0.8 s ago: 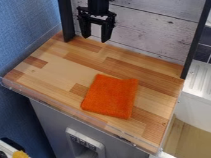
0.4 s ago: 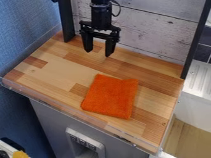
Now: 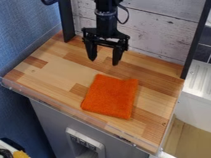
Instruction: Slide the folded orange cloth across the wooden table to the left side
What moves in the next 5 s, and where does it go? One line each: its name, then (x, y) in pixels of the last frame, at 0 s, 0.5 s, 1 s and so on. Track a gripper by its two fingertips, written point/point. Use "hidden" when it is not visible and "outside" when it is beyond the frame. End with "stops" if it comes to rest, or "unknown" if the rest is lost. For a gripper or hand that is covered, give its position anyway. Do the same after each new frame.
folded orange cloth: (111, 97) (111, 97) (111, 97) (111, 97) (111, 95) (110, 92) (99, 81) (84, 71) (70, 69) (65, 69) (65, 69)
black robot gripper: (93, 61)/(115, 65) (101, 73)/(127, 78) (107, 86)/(120, 87) (110, 95)/(117, 96) (111, 99)/(115, 100) (109, 97)/(113, 97) (96, 87)/(99, 87) (79, 77)/(82, 77) (64, 74)/(67, 75) (69, 65)/(79, 68) (91, 53)/(112, 59)

